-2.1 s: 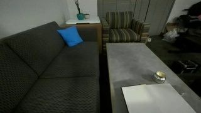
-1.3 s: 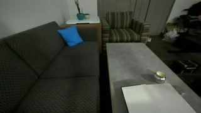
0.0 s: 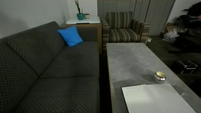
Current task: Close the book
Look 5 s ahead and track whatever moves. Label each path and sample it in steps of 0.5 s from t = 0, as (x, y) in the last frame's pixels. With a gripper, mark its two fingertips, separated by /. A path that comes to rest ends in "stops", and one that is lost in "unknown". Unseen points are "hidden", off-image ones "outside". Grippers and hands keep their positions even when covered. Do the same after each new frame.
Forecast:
gripper: outside outside outside (180, 1)/outside (177, 2)/outside (166, 5)/(169, 1) (168, 5)/(171, 0) (158, 13)/(159, 12) (144, 34)/(144, 36) (143, 33)/(143, 35) (139, 44)/(137, 48)

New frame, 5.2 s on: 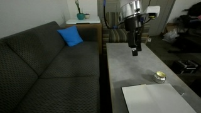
gripper: (139, 51)/(135, 55) (137, 61)/(132, 65) (137, 60)/(128, 66) (134, 68)/(121, 74) (135, 77)/(122, 84) (135, 78)/(122, 85) (136, 87)/(122, 92) (138, 88)/(123, 93) (139, 87)/(124, 92) (145, 92)/(130, 97) (136, 90)/(123, 93)

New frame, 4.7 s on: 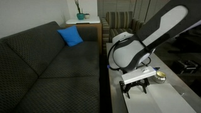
gripper: (144, 92)/(129, 97) (135, 89)/(121, 92) (137, 87)/(123, 91) (142, 80)/(129, 85) (142, 80)/(130, 84) (141, 86)/(128, 86) (139, 86)/(126, 86) (138, 86)/(126, 86) (137, 86)/(126, 87) (136, 84)/(128, 87) (135, 83)/(129, 88)

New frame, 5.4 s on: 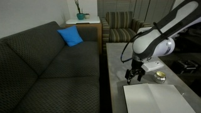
gripper: (138, 81)/(129, 84) (141, 81)/(129, 84) (149, 86)/(134, 89) (151, 81)/(137, 85) (148, 80)/(135, 84) (139, 74)/(127, 76) (139, 76)/(127, 78) (137, 79)/(125, 81) (133, 83)/(126, 84) (129, 86)/(129, 86) (131, 85)/(131, 85)

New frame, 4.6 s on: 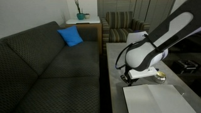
black book with yellow spine and white pages: (157, 102) (157, 102) (157, 102) (158, 102) (159, 103) (161, 103) (162, 102) (164, 102) (164, 103) (164, 103) (170, 104)
gripper: (129, 86)/(129, 86) (132, 85)/(132, 85) (134, 87)/(134, 87) (136, 89)/(136, 89) (136, 90)/(136, 90) (137, 89)/(137, 89) (139, 89)/(139, 89) (140, 89)/(140, 89) (140, 89)/(140, 89) (139, 89)/(139, 89) (146, 94)/(146, 94)

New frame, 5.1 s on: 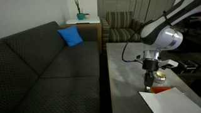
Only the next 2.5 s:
black book with yellow spine and white pages: (171, 104) (178, 99) (182, 99) (180, 104) stops
gripper: (147, 94)/(147, 94) (157, 91)/(157, 91) (163, 88)/(163, 88) (150, 83)/(150, 83) (142, 75)/(142, 75) (141, 66)/(140, 67)

